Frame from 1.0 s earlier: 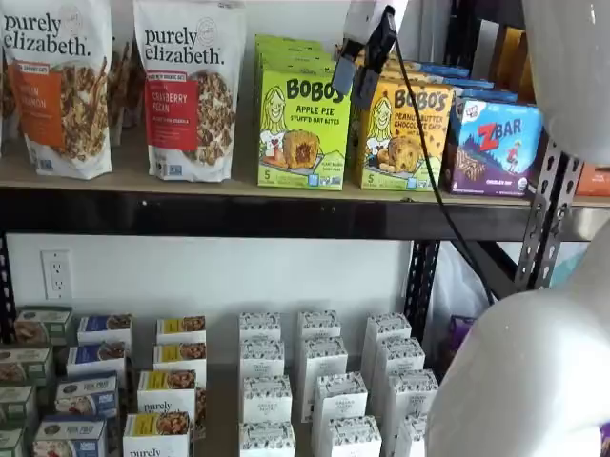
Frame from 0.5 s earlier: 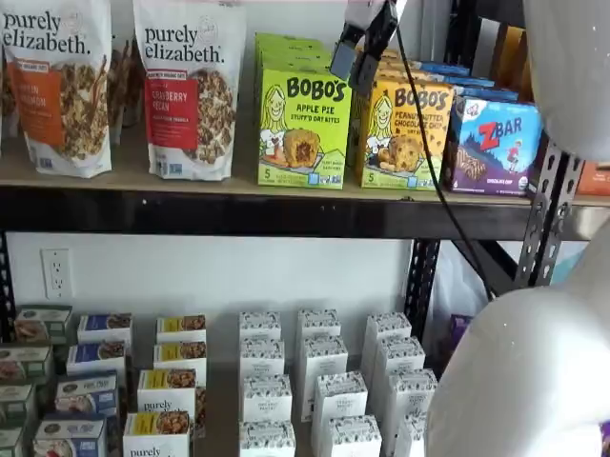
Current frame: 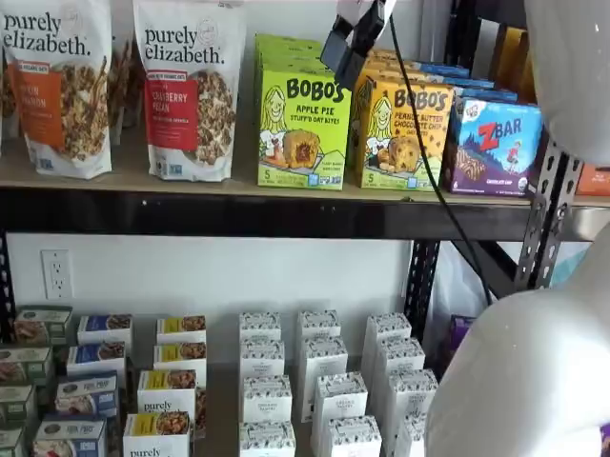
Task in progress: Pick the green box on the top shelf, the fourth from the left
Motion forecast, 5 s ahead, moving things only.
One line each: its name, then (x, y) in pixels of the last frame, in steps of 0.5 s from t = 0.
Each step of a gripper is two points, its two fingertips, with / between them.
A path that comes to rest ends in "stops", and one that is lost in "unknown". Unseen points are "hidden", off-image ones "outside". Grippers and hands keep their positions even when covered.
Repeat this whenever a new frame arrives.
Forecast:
robot gripper: (329, 65)/(344, 86) (318, 52)/(332, 79) (316, 55)/(327, 82) (316, 63)/(325, 91) (319, 69)/(329, 98) (321, 74)/(330, 104) (322, 78)/(330, 109) (324, 81)/(331, 113) stops

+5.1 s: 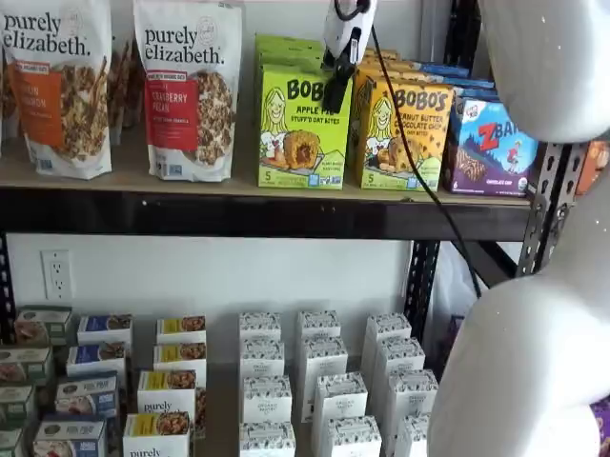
green Bobo's apple pie box: (304, 128) (304, 128) (304, 128) (303, 125) (304, 124) (308, 122) (317, 117) (330, 117) (345, 121) (359, 132) (366, 139)
robot gripper: (325, 82)/(331, 111) (324, 90)/(330, 110) (324, 95)/(328, 110) (323, 95)/(327, 110) (324, 94)/(327, 109) (328, 90)/(332, 105) (337, 83)/(342, 98) (351, 81)/(356, 97) (365, 84)/(372, 100) (379, 93)/(386, 109) (385, 100)/(393, 117)

